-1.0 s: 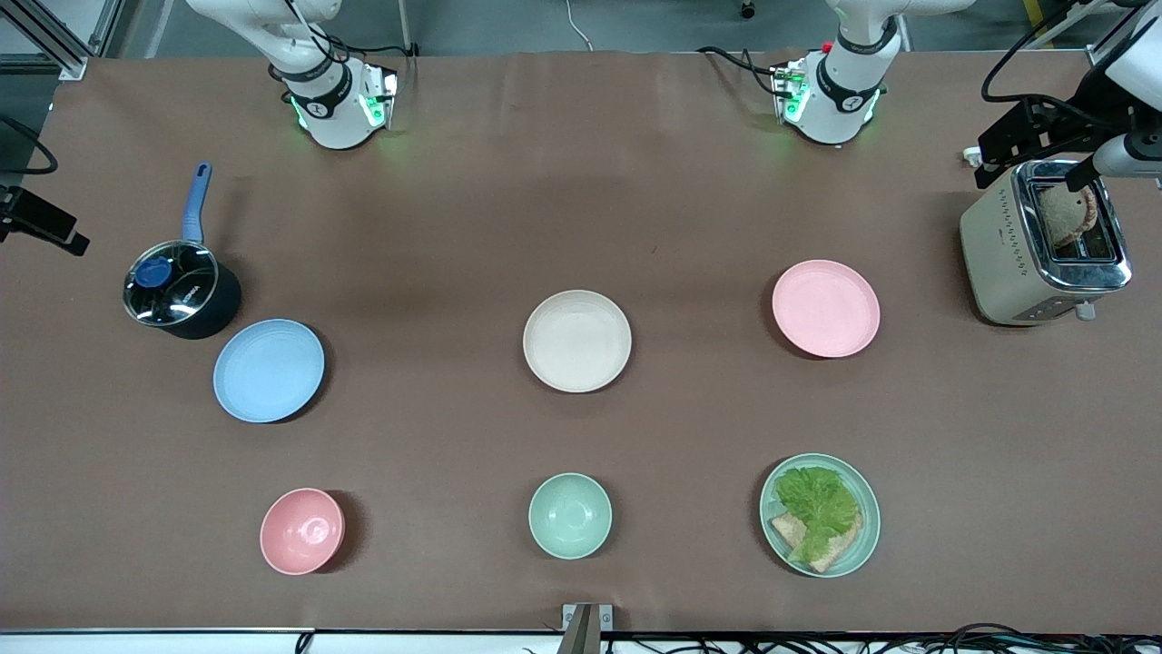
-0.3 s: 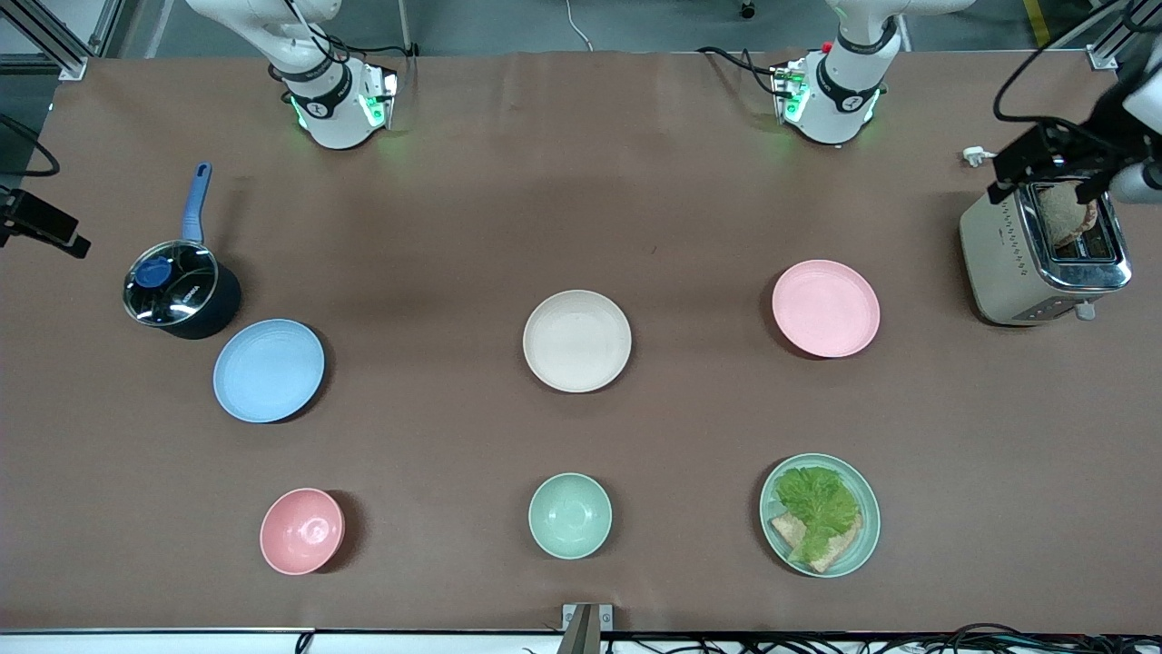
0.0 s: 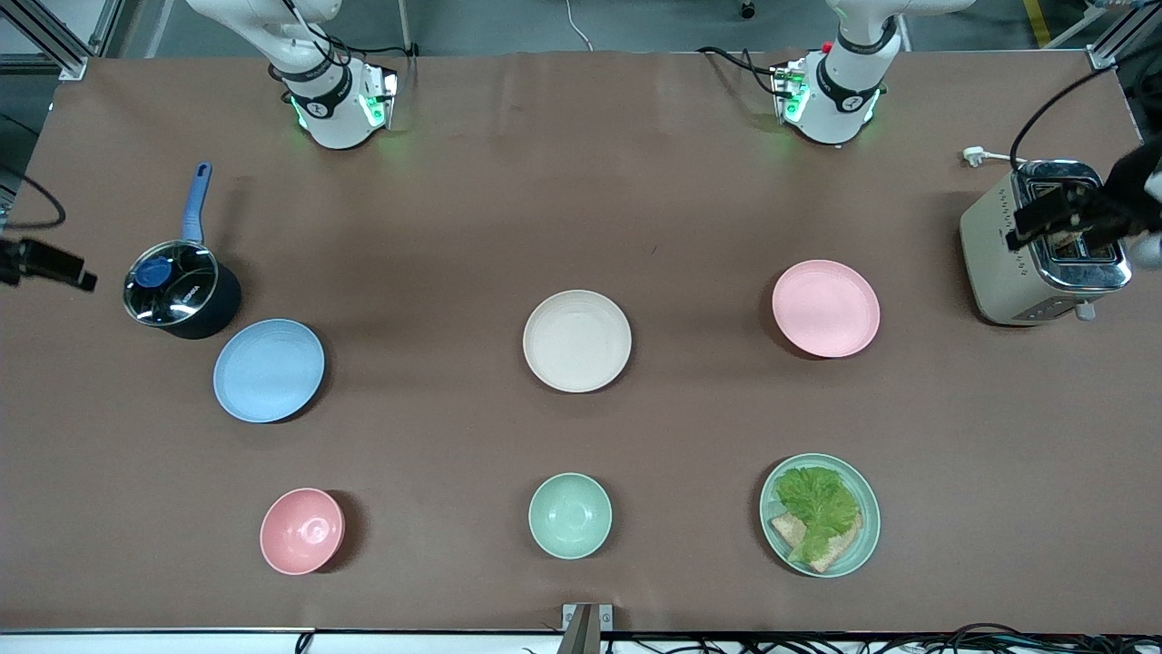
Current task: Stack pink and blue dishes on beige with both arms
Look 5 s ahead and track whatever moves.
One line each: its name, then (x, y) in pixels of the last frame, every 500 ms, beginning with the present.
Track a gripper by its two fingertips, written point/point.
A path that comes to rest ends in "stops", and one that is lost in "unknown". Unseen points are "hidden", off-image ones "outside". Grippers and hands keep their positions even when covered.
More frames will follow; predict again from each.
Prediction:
pink plate: (826, 309) (826, 309) (826, 309) (825, 312) (816, 321) (769, 320) (651, 326) (593, 336) (579, 340) stops
blue plate: (269, 371) (269, 371) (269, 371) (270, 371) (271, 372) (240, 371) (251, 371) (391, 372) (497, 342) (555, 327) (571, 327)
robot's left gripper: (1011, 243)/(1085, 242) (939, 299)/(994, 305) (883, 309)/(924, 312) (864, 316)/(886, 316) (864, 326)/(868, 326) (821, 323)/(824, 323) (695, 323)/(698, 323) (639, 325)/(641, 325) (613, 335)/(641, 329) (696, 341)/(750, 336) (825, 329)/(891, 330)
robot's right gripper: (22, 279)/(91, 284) (102, 354)/(145, 352) (185, 380)/(217, 373) (215, 376)/(233, 372) (229, 375)/(230, 375) (186, 373)/(187, 373) (189, 367)/(191, 367) (331, 360)/(333, 360) (442, 328)/(444, 329) (506, 311)/(507, 312) (523, 314)/(525, 314)

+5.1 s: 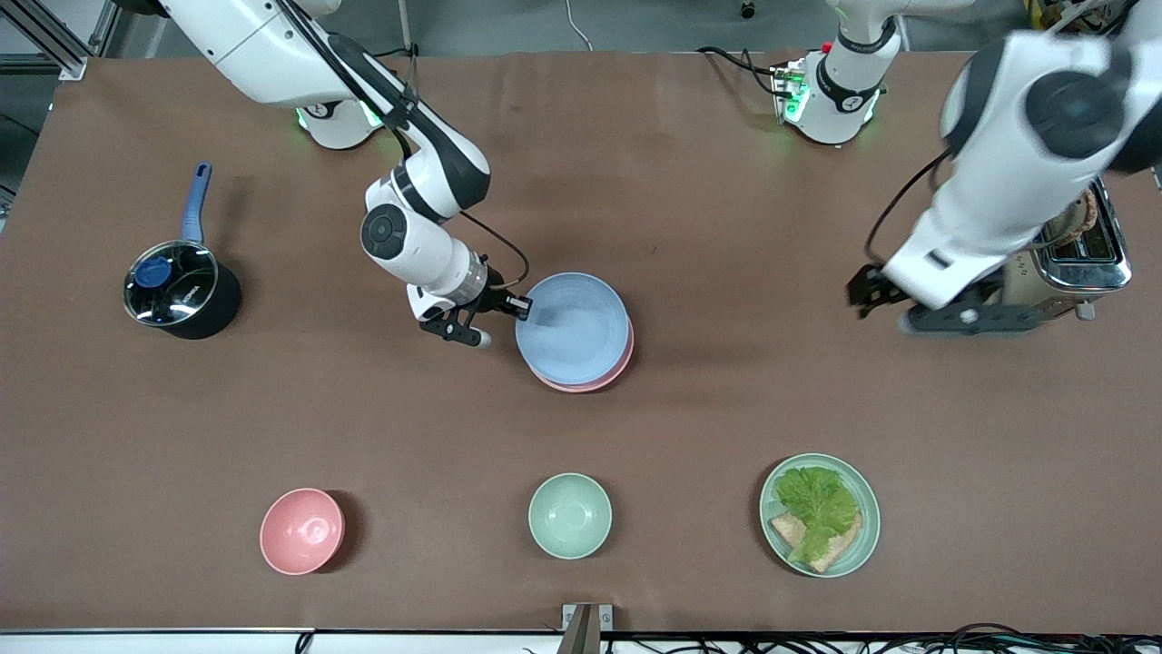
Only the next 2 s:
robot's left gripper: (860, 315)/(930, 314) (974, 261)/(1057, 259) (1045, 217)/(1132, 215) (1072, 191)/(1160, 189) (1061, 194)/(1148, 192)
robot's right gripper: (523, 314)/(525, 315) (498, 317)/(527, 324) (288, 314)/(341, 333) (46, 252)/(113, 271) outside/(58, 259)

